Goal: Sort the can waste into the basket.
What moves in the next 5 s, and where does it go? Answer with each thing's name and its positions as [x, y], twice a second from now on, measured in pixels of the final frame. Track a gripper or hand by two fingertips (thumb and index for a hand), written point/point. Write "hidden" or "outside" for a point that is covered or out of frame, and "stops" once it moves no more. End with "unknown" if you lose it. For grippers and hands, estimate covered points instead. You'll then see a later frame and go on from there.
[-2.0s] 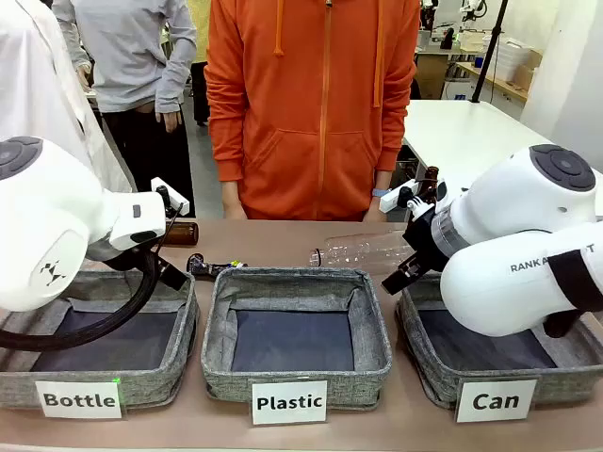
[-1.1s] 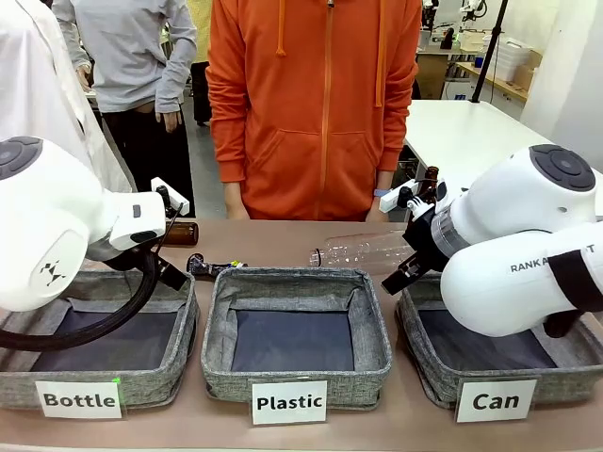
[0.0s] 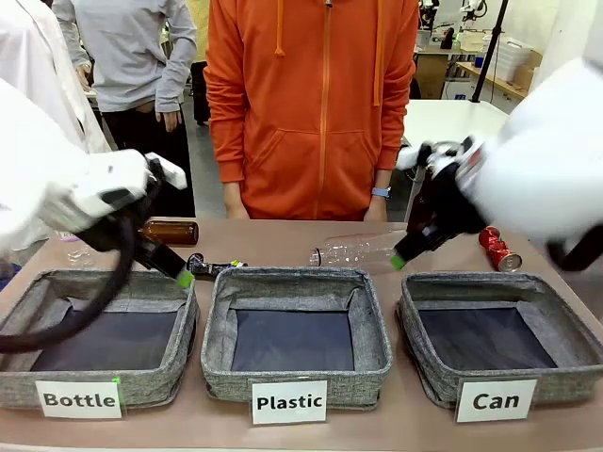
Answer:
dark brown glass bottle: [423, 205] [423, 205] [423, 205] [423, 205] [422, 203] [421, 201] [389, 184] [340, 169] [280, 180] [188, 244] [132, 316]
hand on the left: [249, 226]/[239, 237] [248, 226]/[238, 237] [247, 226]/[238, 237] [247, 225]/[237, 237] [246, 225]/[237, 237] [245, 226]/[237, 237] [245, 226]/[236, 237] [285, 173]/[286, 199] [282, 165]/[267, 195] [210, 225]/[173, 241] [155, 296]/[111, 311]
hand on the right: [364, 226]/[371, 239] [363, 226]/[370, 239] [363, 226]/[370, 239] [366, 222]/[376, 234] [390, 213]/[401, 220] [420, 202]/[431, 203] [394, 183]/[407, 194] [342, 166]/[339, 177] [324, 173]/[318, 184] [351, 207]/[354, 218] [364, 222]/[372, 233]
robot's left gripper: [184, 282]/[154, 264] [31, 216]/[31, 223] outside outside outside outside [9, 152]/[5, 155] [83, 176]/[78, 167] [62, 169]/[57, 163] [111, 186]/[102, 164] outside
robot's right gripper: [428, 248]/[394, 262] [529, 223]/[517, 195] outside outside outside stops

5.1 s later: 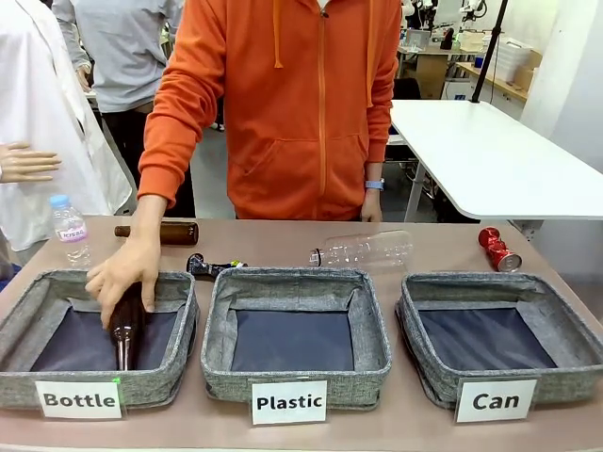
dark brown glass bottle: [127, 329] [139, 329] [151, 326] stops
brown glass bottle: [158, 233] [158, 233] [158, 233] [158, 233] [158, 233] [158, 233] [158, 233] [158, 233] [193, 220] [200, 212] [179, 216]
hand on the left: [150, 309]/[106, 326] [180, 243]/[156, 251] [247, 203]/[238, 209] [213, 223]/[205, 237] [215, 226]/[207, 240] [219, 221]/[211, 235] [238, 186]/[230, 199] [181, 231]/[166, 243] [202, 213]/[187, 236] [192, 202]/[191, 230] [155, 209]/[177, 248]
hand on the right: [363, 221]/[370, 233] [353, 223]/[361, 236] [339, 225]/[347, 238] [333, 224]/[341, 237] [335, 226]/[343, 240] [338, 226]/[347, 239] [349, 228]/[357, 241] stops
robot's left gripper: outside outside outside [60, 169]/[41, 155] [164, 187]/[152, 161] [197, 237]/[198, 208] [203, 262]/[205, 232] [200, 240]/[201, 212] [43, 194]/[46, 168] outside outside

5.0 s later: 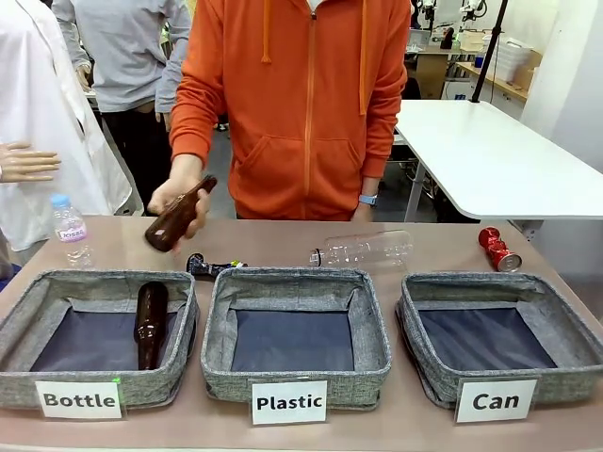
brown glass bottle: [179, 216] [107, 299] [103, 334] stops
hand on the left: [155, 209]/[177, 248] [120, 280]/[83, 312] [135, 304]/[110, 331] [176, 262]/[151, 280] [238, 218]/[228, 228] [220, 222]/[213, 235] [220, 222]/[212, 236] [216, 224]/[209, 237] [223, 224]/[215, 237] [240, 223]/[233, 236] [241, 224]/[234, 237]
hand on the right: [351, 228]/[360, 241] [351, 226]/[360, 239] [351, 224]/[359, 237] [343, 225]/[352, 239] [333, 226]/[341, 239] [330, 224]/[339, 236] [333, 220]/[342, 232] [333, 224]/[341, 237] [337, 225]/[346, 238] [354, 224]/[363, 236] [355, 203]/[360, 212]
robot's left gripper: outside outside outside outside [15, 175]/outside [151, 171]/[135, 149] [201, 214]/[212, 182] [198, 248]/[211, 218] [208, 264]/[215, 236] [210, 276]/[216, 249] [209, 286]/[214, 265]

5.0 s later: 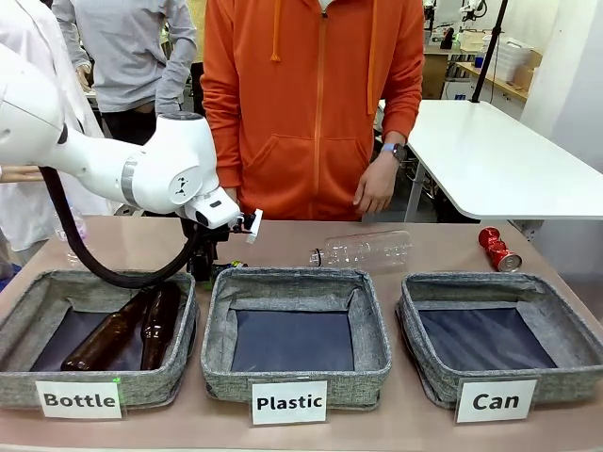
crushed black can: [217, 268] [218, 268] [213, 247] [201, 213] [143, 200] [74, 193] [5, 186] [115, 194] [167, 179] [389, 172] [494, 221]
large clear plastic bottle: [363, 251] [363, 251] [356, 230] [345, 194] [331, 234] [316, 294] [301, 354] stops
hand on the left: [241, 224]/[234, 237] [242, 224]/[234, 237] [242, 224]/[234, 237] [242, 224]/[234, 237] [242, 223]/[233, 236] [241, 221]/[232, 234] [240, 219]/[232, 233] [241, 221]/[233, 234] [237, 223]/[230, 236] [225, 224]/[218, 237] [214, 224]/[207, 239]
hand on the right: [355, 203]/[360, 212] [340, 222]/[354, 243] [345, 219]/[344, 238] [361, 197]/[328, 205] [366, 210]/[331, 227] [370, 231]/[339, 262] [373, 252]/[347, 298] [384, 233]/[350, 266] [346, 193]/[332, 192] [349, 223]/[356, 234] [333, 225]/[341, 239]
robot's left gripper: [209, 286]/[214, 265] [212, 282]/[215, 270] [212, 275]/[213, 269] [200, 230]/[200, 225] [91, 198]/[93, 194] outside outside [108, 216]/[110, 211] [157, 205]/[156, 201] [373, 198]/[369, 193] [492, 251]/[488, 245]

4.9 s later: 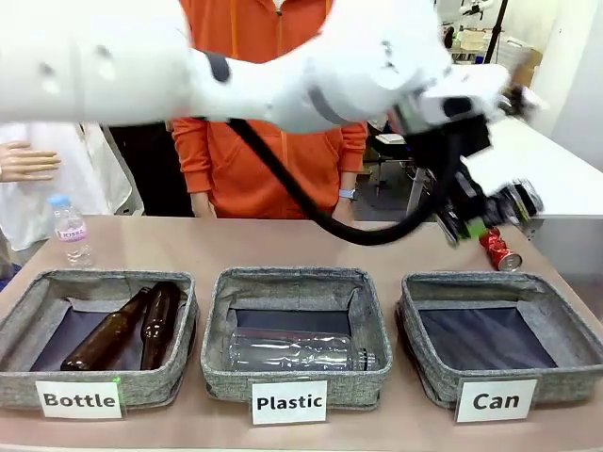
crushed black can: [490, 211] [509, 260] [491, 331] [480, 361] stops
small water bottle with blue cap: [72, 233] hidden hidden hidden hidden [72, 233] [100, 215] [175, 203] [247, 260] [302, 321] [304, 322]
hand on the left: [215, 224]/[207, 238] [210, 226]/[203, 240] [213, 225]/[206, 240] [189, 227]/[179, 234] [145, 230]/[131, 226] [102, 233]/[83, 218] [108, 206]/[107, 224] [163, 180]/[172, 221] [228, 193]/[232, 242] [277, 206]/[277, 250] [254, 203]/[258, 217]
hand on the right: [333, 225]/[341, 238] [333, 227]/[342, 240] [336, 226]/[345, 240] [341, 226]/[349, 240] [348, 227]/[355, 240] [354, 228]/[362, 241] [354, 228]/[361, 241] [353, 228]/[361, 241] [354, 227]/[362, 240] [354, 226]/[362, 239] [348, 227]/[355, 240]
robot's left gripper: [476, 231]/[472, 225] [505, 296]/[497, 283] [508, 288]/[496, 269] [486, 269]/[465, 241] [363, 200]/[343, 187] [209, 206]/[192, 197] [29, 209]/[29, 241] outside outside stops
robot's right gripper: outside outside outside outside outside [601, 250]/outside [569, 232]/[582, 181] [563, 239]/[575, 187] [564, 237]/[576, 186] [564, 237]/[576, 186] [564, 234]/[552, 200]

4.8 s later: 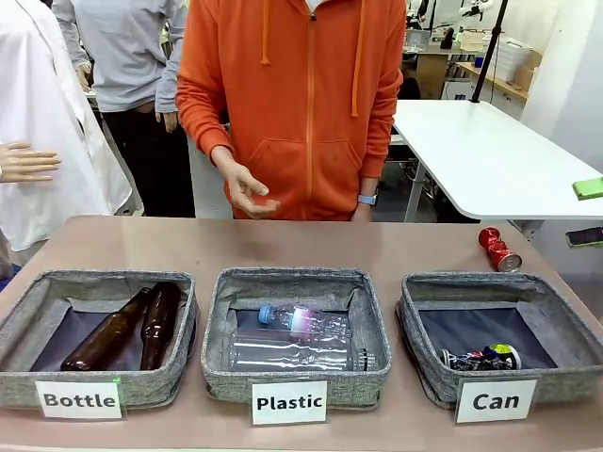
crushed red can: [499, 250] [499, 250] [499, 250] [499, 250] [499, 250] [499, 250] [499, 250] [499, 250] [500, 251] [512, 232] [532, 220]
hand on the left: [267, 192]/[278, 205] [235, 219]/[227, 234] [225, 222]/[217, 237] [216, 224]/[208, 239] [214, 226]/[206, 240] [223, 227]/[216, 240] [239, 227]/[230, 240] stops
hand on the right: [351, 227]/[359, 240] [342, 228]/[350, 241] [339, 228]/[346, 241] [335, 227]/[343, 240] [337, 227]/[344, 240] [345, 227]/[353, 240] [357, 228]/[364, 242] stops
robot's right gripper: [564, 238]/[574, 189] [554, 214]/[517, 206] [570, 221]/[524, 228] [569, 219]/[524, 226] [542, 200]/[504, 205] [525, 236]/[492, 241] [514, 247]/[482, 250] [496, 255]/[491, 255] [497, 255]/[491, 255] [503, 247]/[488, 249] [529, 226]/[516, 230]

